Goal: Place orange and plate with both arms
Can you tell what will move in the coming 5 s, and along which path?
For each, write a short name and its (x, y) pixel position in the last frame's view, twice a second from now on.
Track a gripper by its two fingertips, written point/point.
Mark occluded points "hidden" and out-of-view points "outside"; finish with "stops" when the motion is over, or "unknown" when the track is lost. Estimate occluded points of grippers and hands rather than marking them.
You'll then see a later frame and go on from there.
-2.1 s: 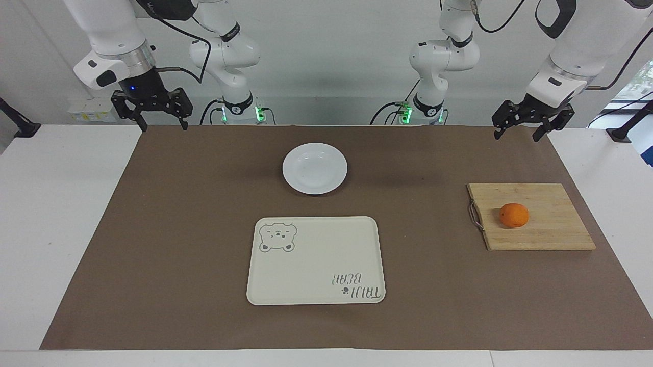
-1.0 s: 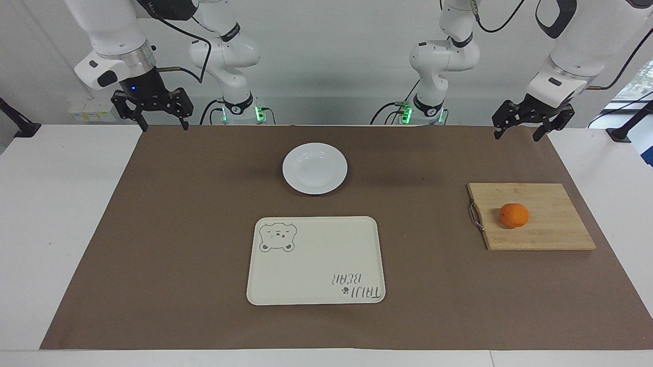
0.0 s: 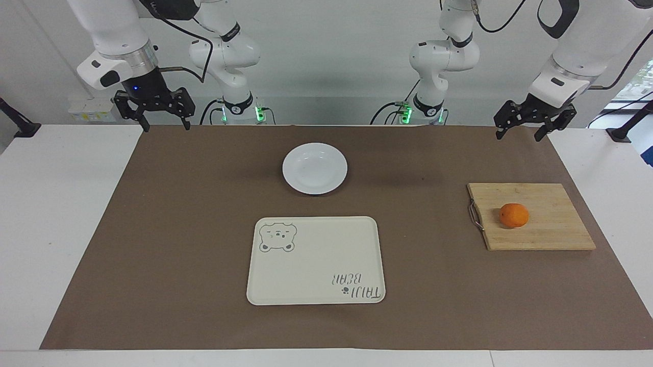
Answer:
orange: (513, 215) (513, 215) (513, 215) (513, 215) (513, 215) (513, 215) (513, 215) (514, 215) (516, 216) (523, 216) (516, 201)
robot's left gripper: (501, 136)/(537, 137) (500, 141)/(536, 142) (507, 161)/(540, 161) (516, 180)/(548, 181) (520, 202)/(551, 202) (517, 212)/(546, 212) (508, 217)/(534, 216) (501, 219)/(525, 217) (507, 221)/(528, 219) (512, 214)/(534, 213) (499, 204)/(523, 203)

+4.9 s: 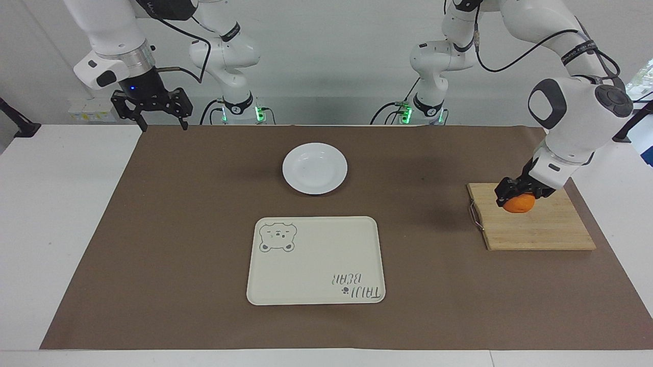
orange: (518, 201) (501, 201) (442, 195) (427, 191) (346, 172) (324, 166) (318, 171) stops
robot's left gripper: (503, 205)/(526, 203) (463, 205)/(486, 202) (407, 196)/(430, 192) (358, 184)/(380, 181) (329, 177)/(350, 176) (312, 172)/(333, 171) (306, 173)/(331, 173) (332, 180)/(360, 178) (386, 197)/(415, 197) (442, 200)/(473, 202) (482, 177)/(516, 178)
robot's right gripper: (146, 128)/(184, 127) (147, 128)/(184, 127) (152, 129)/(189, 127) (159, 134)/(196, 130) (177, 147)/(210, 140) (204, 153)/(232, 141) (220, 158)/(242, 144) (239, 162)/(257, 148) (256, 167)/(272, 155) (276, 175)/(290, 165) (280, 173)/(295, 163)

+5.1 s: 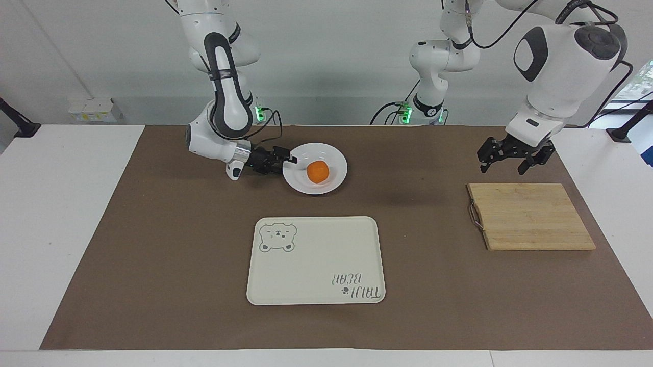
orange: (317, 171) (317, 171) (320, 171) (323, 172) (321, 173) (317, 178) (316, 199) (316, 239) (321, 253) stops
white plate: (314, 168) (314, 168) (317, 168) (320, 168) (318, 169) (315, 174) (313, 195) (314, 233) (318, 247) stops
robot's left gripper: (486, 169)/(521, 170) (494, 152)/(530, 153) stops
robot's right gripper: (282, 171)/(296, 161) (289, 170)/(303, 161) (297, 169)/(301, 166) (299, 168)/(300, 168) (298, 169)/(299, 168) (292, 183)/(293, 183) (286, 205)/(287, 205) (288, 229)/(289, 229) (295, 240)/(296, 240) stops

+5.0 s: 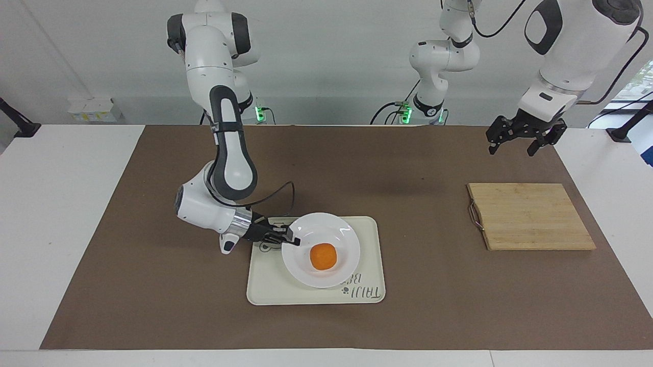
robot's right gripper: (296, 244)/(297, 243) (285, 246)/(297, 242) (247, 242)/(272, 236) (215, 214)/(242, 216) (191, 186)/(221, 190) (159, 158)/(192, 160) (153, 126)/(189, 128) (153, 122)/(191, 122) (146, 128)/(185, 127) stops

